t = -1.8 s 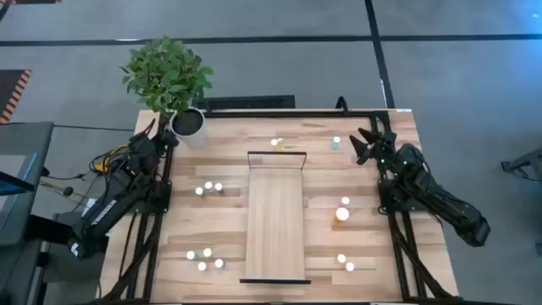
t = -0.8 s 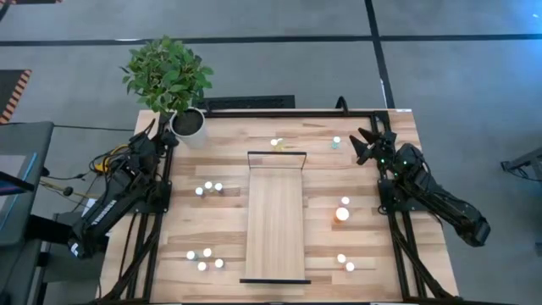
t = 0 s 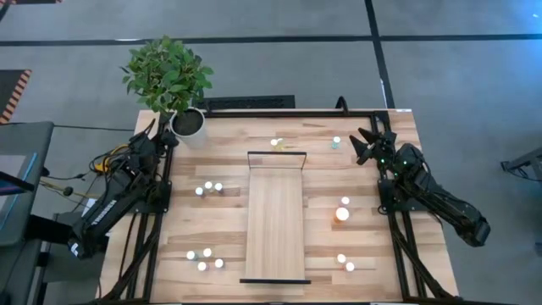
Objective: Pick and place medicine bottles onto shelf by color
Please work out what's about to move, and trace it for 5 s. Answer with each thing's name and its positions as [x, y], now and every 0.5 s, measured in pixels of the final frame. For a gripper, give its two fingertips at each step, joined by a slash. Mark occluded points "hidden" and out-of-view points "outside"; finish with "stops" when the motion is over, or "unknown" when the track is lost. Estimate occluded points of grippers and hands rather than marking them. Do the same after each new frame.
robot's right gripper: [349, 135]/[359, 128] [349, 135]/[359, 128] [349, 135]/[359, 128] [350, 135]/[359, 128] [358, 126]/[364, 121] [361, 112]/[368, 108] [340, 109]/[350, 111] [334, 119]/[347, 124] [330, 134]/[345, 140] [328, 138]/[344, 143] [326, 141]/[341, 145]

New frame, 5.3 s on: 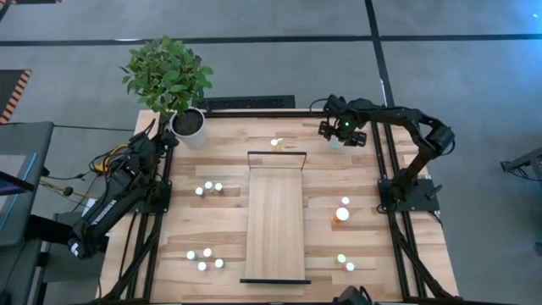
teal bottle with white cap: [335, 142] [335, 142] [336, 141] [340, 144] [339, 157] [328, 177] [303, 197] hidden hidden hidden [275, 184]
robot's right gripper: [327, 140]/[342, 145] [328, 141]/[339, 144] [330, 142]/[336, 144] [336, 147]/[342, 148] [338, 158]/[345, 158] [320, 182]/[327, 183] [291, 194]/[298, 193] [281, 190]/[286, 186] [278, 185]/[281, 179] [275, 182]/[281, 180] [273, 186]/[279, 185]

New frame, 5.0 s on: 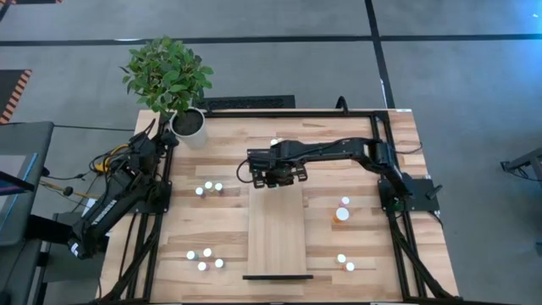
robot's right gripper: [273, 186]/[279, 185] [272, 183]/[278, 182] [269, 183]/[282, 180] [273, 186]/[288, 182] [279, 192]/[293, 188] [294, 190]/[304, 188] [329, 190]/[339, 192] [337, 194]/[351, 198] [336, 198]/[351, 203] [334, 200]/[348, 204] [336, 201]/[344, 203]

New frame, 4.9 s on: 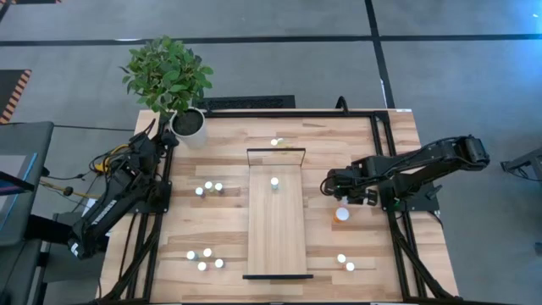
pink bottle with white cap: [344, 202] [341, 197] [331, 193] [312, 189] [295, 186] [290, 183] [290, 181] [292, 180] [293, 177] [291, 179] [288, 178]
robot's right gripper: [336, 200]/[345, 203] [335, 200]/[341, 203] [327, 192]/[334, 194] [305, 188]/[312, 190] [288, 187]/[295, 189] [283, 184]/[291, 184] [282, 183]/[289, 182] [286, 183]/[293, 181] [288, 178]/[295, 178] [286, 180]/[294, 181] [284, 180]/[290, 185]

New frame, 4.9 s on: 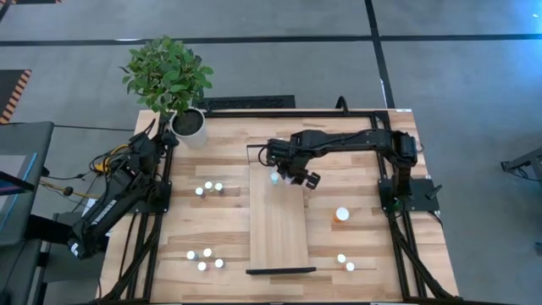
robot's right gripper: [283, 180]/[290, 184] [285, 175]/[290, 181] [283, 173]/[288, 179] [283, 171]/[287, 177] [281, 173]/[286, 179] [282, 175]/[287, 181] [282, 175]/[287, 181] [281, 175]/[286, 181] [280, 176]/[286, 182] [278, 174]/[289, 184] [286, 169]/[299, 177]

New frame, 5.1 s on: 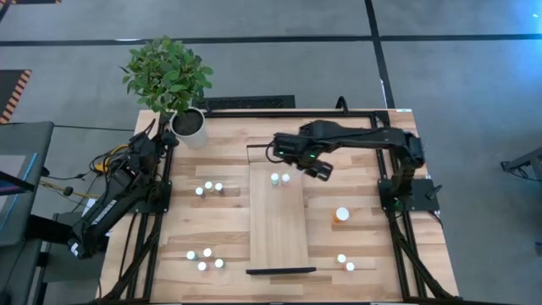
large orange bottle with white cap: [340, 215] [340, 215] [340, 215] [341, 215] [341, 215] [341, 215] [336, 211] [331, 207] [319, 203] [304, 199] [297, 196]
robot's right gripper: [291, 165]/[305, 172] [333, 174]/[340, 177] [341, 205]/[352, 208] [336, 206]/[357, 205] [332, 212]/[353, 208] [332, 216]/[350, 212] [335, 215]/[347, 213] [328, 209]/[340, 209] [309, 202]/[321, 201] [292, 199]/[304, 197] [287, 197]/[298, 193]

